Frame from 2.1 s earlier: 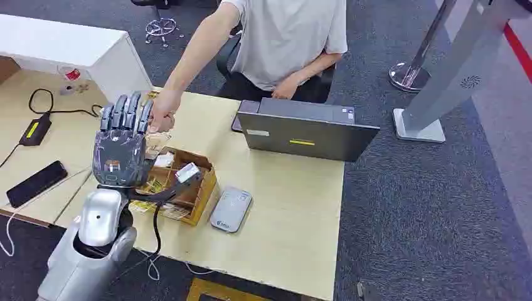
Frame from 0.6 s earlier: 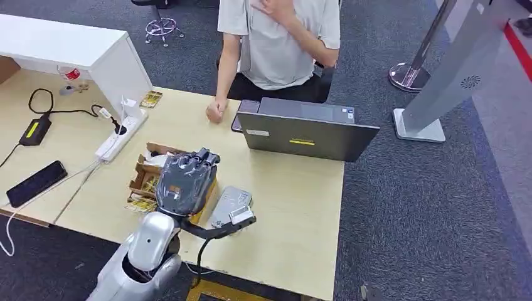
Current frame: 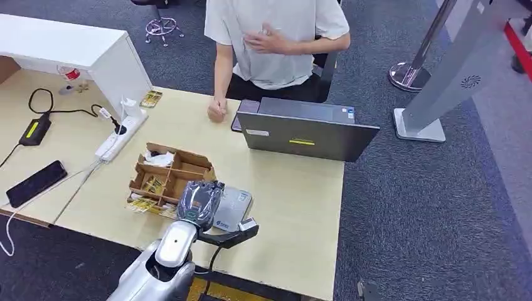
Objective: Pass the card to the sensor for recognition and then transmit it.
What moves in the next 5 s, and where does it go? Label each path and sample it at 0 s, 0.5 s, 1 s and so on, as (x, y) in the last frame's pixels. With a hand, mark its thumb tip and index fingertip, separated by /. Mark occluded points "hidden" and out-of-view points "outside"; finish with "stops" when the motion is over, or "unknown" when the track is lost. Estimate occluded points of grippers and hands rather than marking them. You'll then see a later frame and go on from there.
robot hand: (218, 202)/(222, 188) (212, 185)/(217, 173) (197, 158)/(202, 146) (160, 104)/(164, 90) (164, 106)/(168, 74) (175, 143)/(182, 106) (186, 189)/(198, 150) (198, 235)/(214, 194) (177, 241)/(190, 200) (163, 234)/(172, 192) (162, 227)/(169, 184)
human hand on the left: (223, 111)/(219, 116) (228, 114)/(222, 117) (226, 116)/(220, 118) (206, 114)/(205, 119) (176, 103)/(175, 109) (178, 105)/(176, 110) (189, 111)/(185, 113) (199, 116)/(194, 116) stops
human hand on the right: (264, 24)/(244, 34) (261, 40)/(246, 49) (259, 47)/(248, 55) (266, 28)/(251, 36) (258, 41)/(248, 47) (258, 50)/(249, 56) (260, 59)/(252, 66) (261, 68)/(255, 75) (262, 77)/(257, 84) (285, 89)/(285, 97) (304, 99)/(307, 106)

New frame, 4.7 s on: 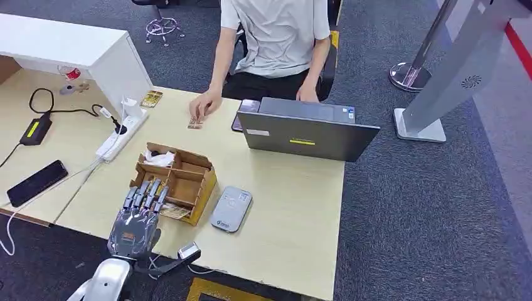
robot hand: (159, 230)/(166, 188) (164, 224)/(171, 181) (176, 225)/(185, 185) (179, 226)/(189, 187) (182, 224)/(189, 199) (182, 221)/(188, 208) (167, 219)/(171, 198) (144, 218)/(144, 182) (129, 218)/(128, 173) (126, 217)/(127, 174) (140, 215)/(142, 173)
human hand on the left: (202, 115)/(195, 118) (201, 115)/(194, 117) (200, 115)/(193, 118) (200, 115)/(193, 118) (200, 115)/(192, 117) (200, 115)/(192, 117) (202, 115)/(193, 119) (206, 117)/(196, 123) (205, 124)/(192, 131) (197, 142)/(179, 147) (196, 149)/(173, 153)
human hand on the right: (296, 95)/(298, 103) (309, 101)/(313, 109) (308, 102)/(312, 110) outside outside outside outside outside outside outside outside

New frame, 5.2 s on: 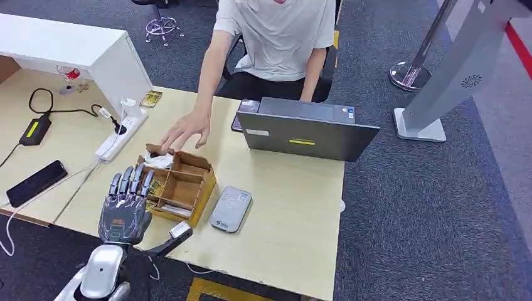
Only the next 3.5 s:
yellow and white card packet: (144, 206) (146, 208) (146, 208) hidden hidden hidden hidden (174, 102)
robot hand: (150, 214)/(152, 171) (147, 216)/(149, 174) (146, 216)/(148, 175) (142, 204)/(144, 173) (138, 192)/(140, 171) (134, 180)/(133, 159) (131, 168)/(121, 133) (129, 155)/(110, 107)
human hand on the left: (197, 148)/(173, 153) (198, 147)/(176, 153) (199, 147)/(176, 153) (199, 147)/(176, 153) (199, 147)/(176, 153) (195, 139)/(174, 146) (184, 121)/(169, 127) (174, 103)/(164, 109)

